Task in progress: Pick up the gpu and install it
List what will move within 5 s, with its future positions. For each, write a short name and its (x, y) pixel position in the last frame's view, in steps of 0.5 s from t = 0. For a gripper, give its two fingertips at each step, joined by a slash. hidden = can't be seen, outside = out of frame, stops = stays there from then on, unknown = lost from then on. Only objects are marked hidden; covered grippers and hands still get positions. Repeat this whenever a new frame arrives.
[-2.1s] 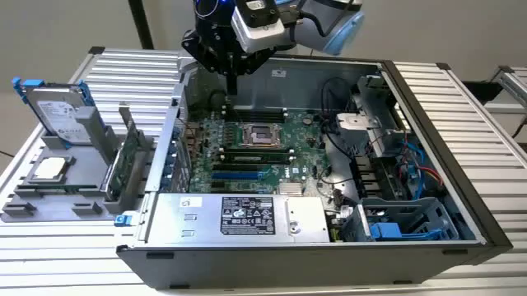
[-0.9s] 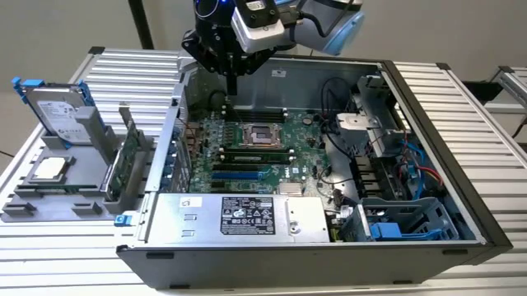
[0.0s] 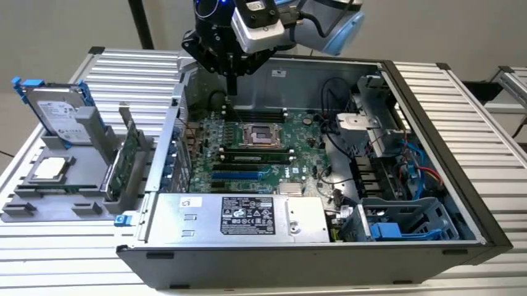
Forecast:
gripper: (232, 92)/(232, 92) (231, 92)/(231, 92) (228, 92)/(228, 92) (225, 91)/(225, 91) (221, 91)/(221, 91) (218, 91)/(218, 91) (216, 91)/(216, 91) (214, 91)/(214, 91) (212, 91)/(212, 91) stops

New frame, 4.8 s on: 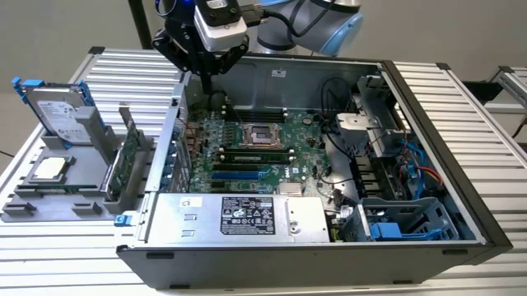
gripper: (208, 91)/(208, 91) (206, 91)/(206, 91) (205, 91)/(205, 91) (203, 91)/(203, 91) (201, 91)/(201, 91) (199, 91)/(199, 91) (198, 91)/(198, 91) (196, 91)/(196, 91) (195, 91)/(195, 91) stops

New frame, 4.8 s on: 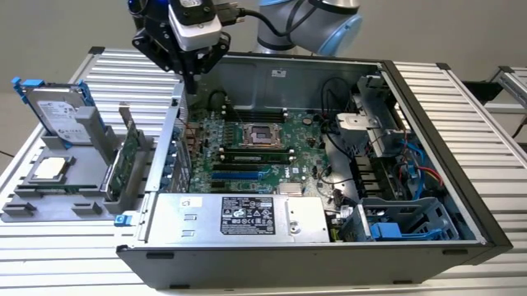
gripper: (192, 91)/(192, 91) (190, 91)/(190, 91) (189, 91)/(189, 91) (187, 91)/(187, 91) (185, 91)/(185, 91) (184, 91)/(184, 91) (182, 91)/(182, 91) (180, 91)/(180, 91) (178, 91)/(178, 91) stops

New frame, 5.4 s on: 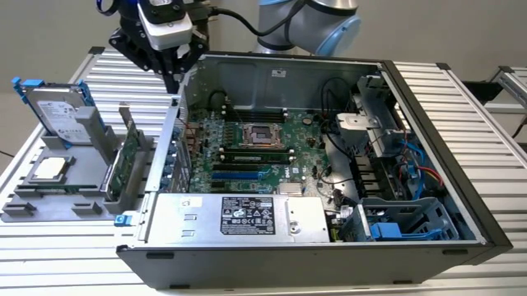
gripper: (173, 91)/(173, 91) (170, 91)/(170, 91) (166, 91)/(166, 91) (161, 90)/(161, 90) (156, 91)/(156, 91) (150, 91)/(150, 91) (143, 91)/(143, 91) (137, 91)/(137, 91) (132, 91)/(132, 91) (129, 91)/(129, 91) (124, 91)/(124, 91)

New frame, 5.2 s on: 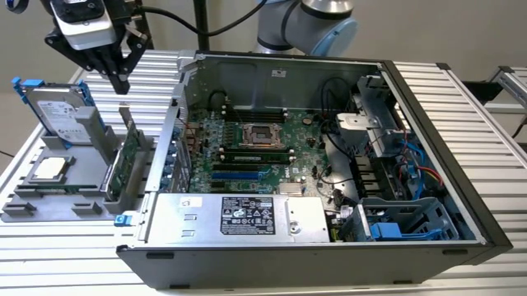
gripper: (123, 92)/(123, 92) (118, 92)/(118, 92) (115, 93)/(115, 93) (110, 94)/(110, 94) (107, 95)/(107, 95) (104, 95)/(104, 95) (101, 95)/(101, 95) (99, 95)/(99, 95) (97, 95)/(97, 95) stops

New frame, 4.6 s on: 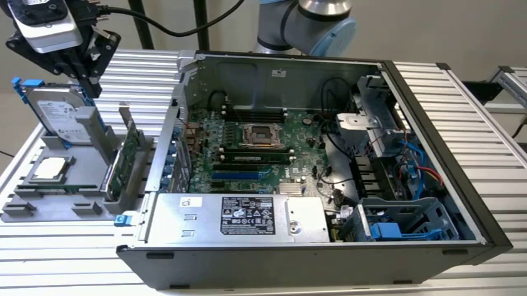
gripper: (94, 95)/(94, 95) (94, 95)/(94, 95) (94, 95)/(94, 95) (94, 95)/(94, 95) (121, 88)/(58, 88) (121, 88)/(58, 88) (120, 88)/(58, 88) (120, 90)/(58, 90) (119, 93)/(57, 92) stops

